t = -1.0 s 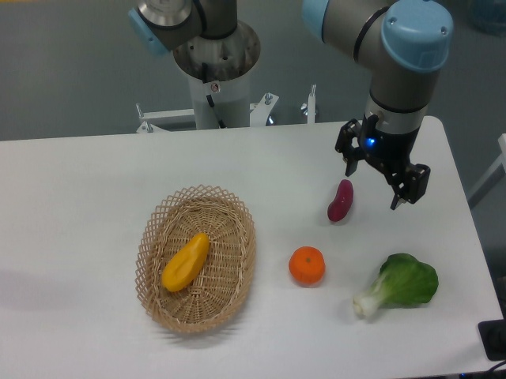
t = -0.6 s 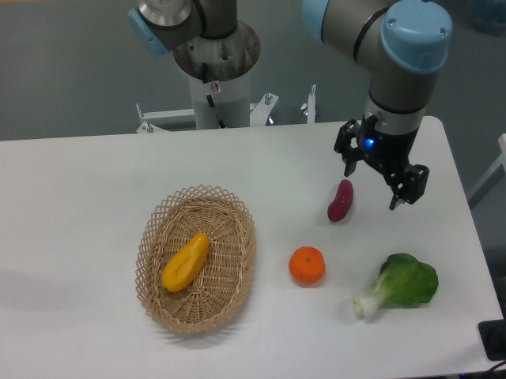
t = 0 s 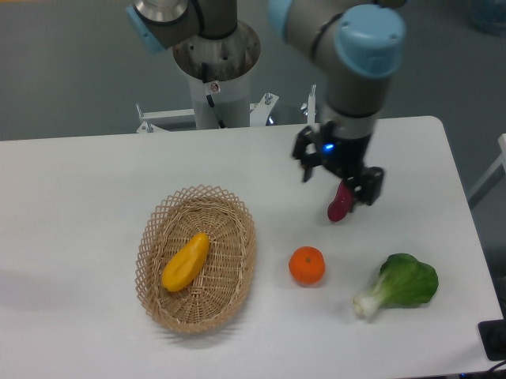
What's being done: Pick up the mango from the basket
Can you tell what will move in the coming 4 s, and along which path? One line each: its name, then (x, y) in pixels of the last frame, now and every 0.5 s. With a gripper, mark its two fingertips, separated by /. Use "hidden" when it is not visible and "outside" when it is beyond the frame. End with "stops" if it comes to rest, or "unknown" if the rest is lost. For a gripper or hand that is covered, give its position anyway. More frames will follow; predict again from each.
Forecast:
yellow mango: (185, 262) (185, 262) (185, 262) (185, 262) (186, 262) (186, 264) (216, 254) (271, 235) (326, 216)
black two-finger gripper: (305, 181)/(353, 212) (219, 215)/(268, 236) (176, 238)/(217, 259) (172, 249)/(209, 267) (174, 255)/(203, 269) (177, 258)/(199, 270) (208, 247)/(229, 260) (265, 226)/(285, 241) (321, 205)/(342, 223)

